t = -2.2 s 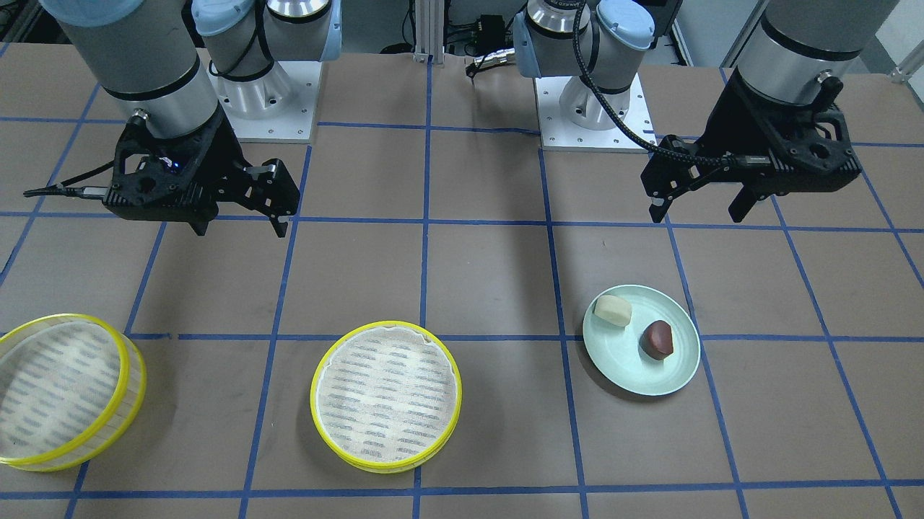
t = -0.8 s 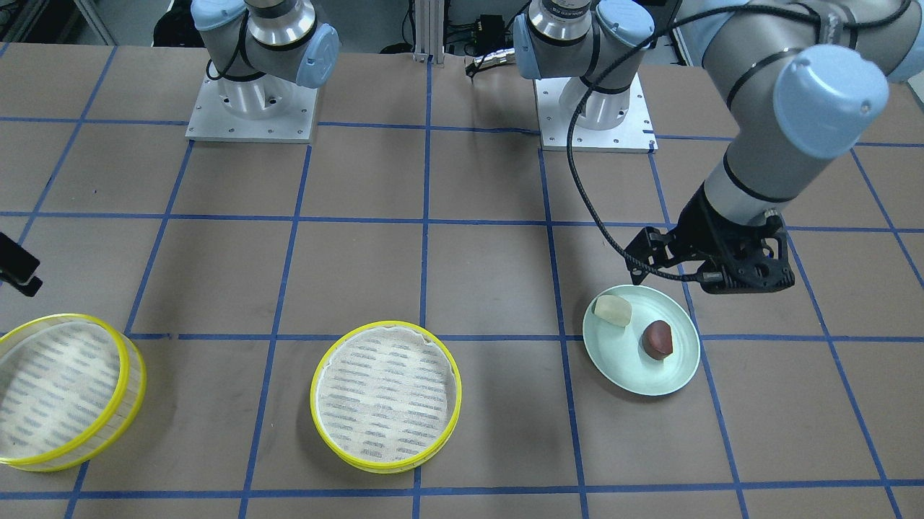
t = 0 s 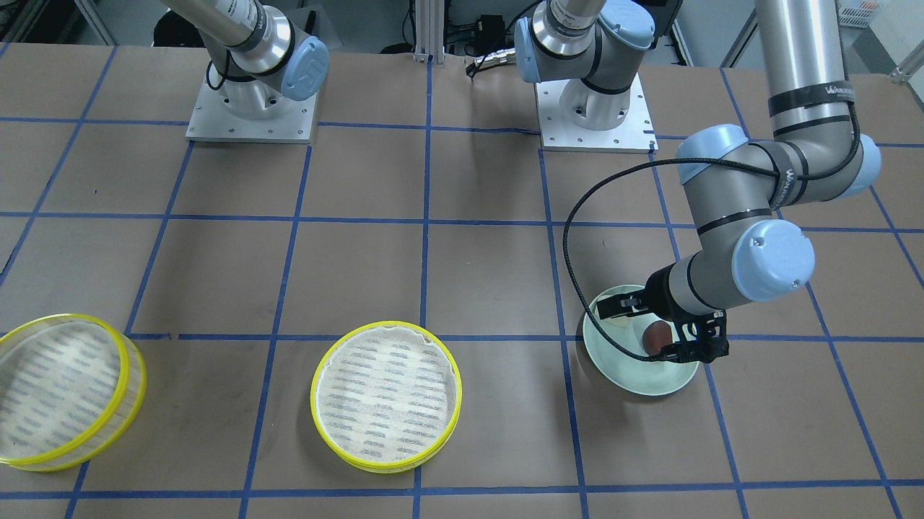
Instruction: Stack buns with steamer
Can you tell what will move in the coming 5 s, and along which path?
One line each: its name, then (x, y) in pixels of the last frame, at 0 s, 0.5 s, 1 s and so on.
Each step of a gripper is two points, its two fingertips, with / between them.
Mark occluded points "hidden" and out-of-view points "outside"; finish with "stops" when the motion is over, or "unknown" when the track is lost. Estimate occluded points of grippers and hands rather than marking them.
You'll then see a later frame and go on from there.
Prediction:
white bun: (614, 310) (614, 310) (615, 311) (616, 317) (614, 338) (528, 360) (441, 377) (436, 386) (431, 395) stops
yellow-rimmed steamer tray: (62, 392) (62, 392) (63, 392) (64, 388) (66, 376) (76, 362) (108, 351) (158, 347) (208, 343) (273, 349) (345, 359)
robot's left gripper: (650, 305)/(603, 313) (640, 309)/(597, 317) (626, 316)/(610, 318) (648, 338)/(643, 339) (611, 360)/(607, 360) (479, 378)/(475, 377) (439, 385)/(435, 384) (448, 390)/(419, 384) (529, 392)/(468, 380) (698, 357)/(634, 347) (719, 333)/(665, 328)
robot's right gripper: outside (4, 377)/outside (9, 372)/outside outside outside outside (24, 350)/(18, 349) (68, 343)/(62, 342) (128, 330)/(121, 329) (207, 328)/(201, 327) (289, 347)/(283, 346)

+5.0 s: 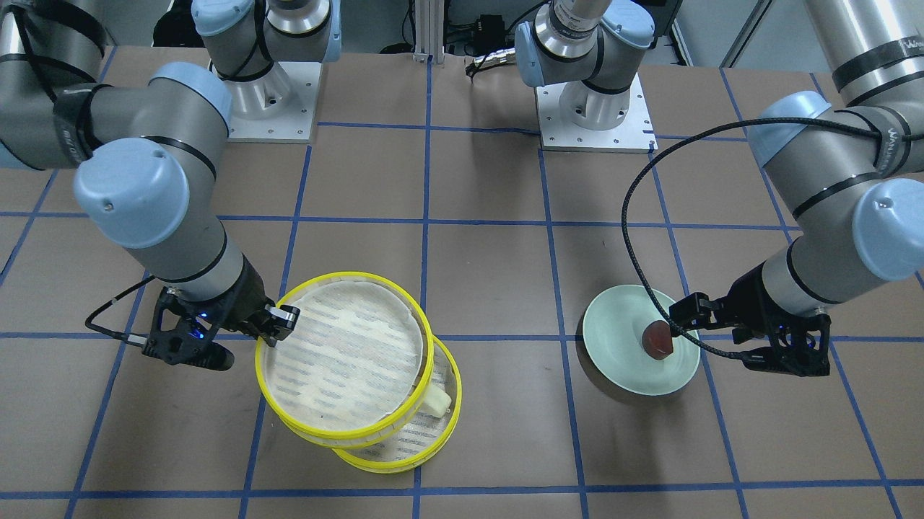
brown bun: (657, 340) (657, 340) (655, 342) (660, 345) (685, 352) (684, 358) (617, 359) (551, 360) (484, 370) (423, 383) (405, 397)
yellow-rimmed steamer tray: (345, 359) (374, 377) (381, 381) stops
robot's left gripper: (719, 333)/(665, 328) (686, 334)/(638, 331) (670, 338)/(627, 336) (651, 341)/(639, 341) (677, 346)/(670, 346) (693, 353)/(687, 353) (651, 342)/(643, 342) (552, 351)/(545, 352) (447, 365)/(440, 366) (413, 386)/(406, 386) (430, 384)/(389, 387)
robot's right gripper: (289, 347)/(283, 346) (309, 360)/(304, 359) (318, 364)/(313, 363) (318, 368)/(313, 367) (317, 368)/(312, 367) (319, 367)/(310, 365) (328, 368)/(300, 362) (306, 327)/(243, 317) (260, 248)/(186, 245) (262, 209)/(187, 206) (263, 206)/(189, 203)

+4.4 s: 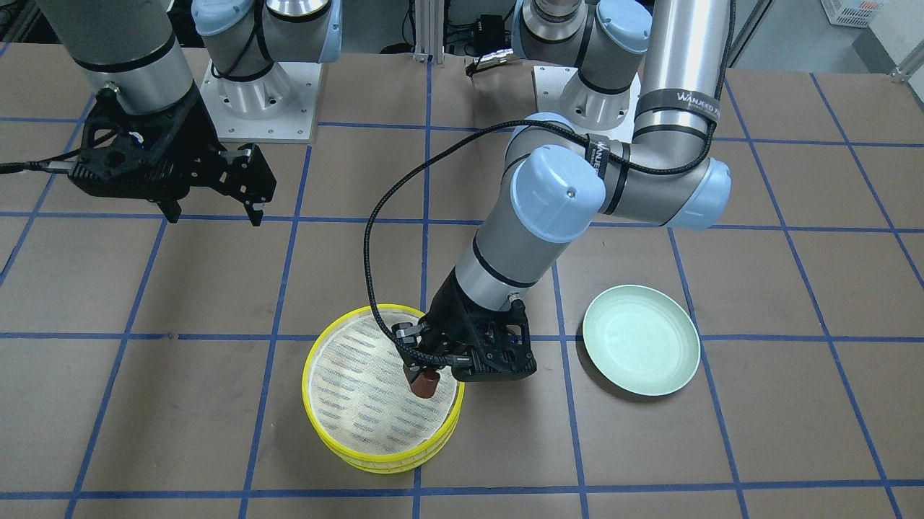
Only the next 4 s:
brown bun: (424, 382) (407, 395) (389, 408) (371, 422) stops
robot's left gripper: (413, 384)/(407, 385) (428, 385)/(390, 388) (445, 378)/(384, 382) (537, 367)/(474, 371) (688, 296)/(620, 301) (732, 224)/(664, 229) (731, 211)/(663, 215) stops

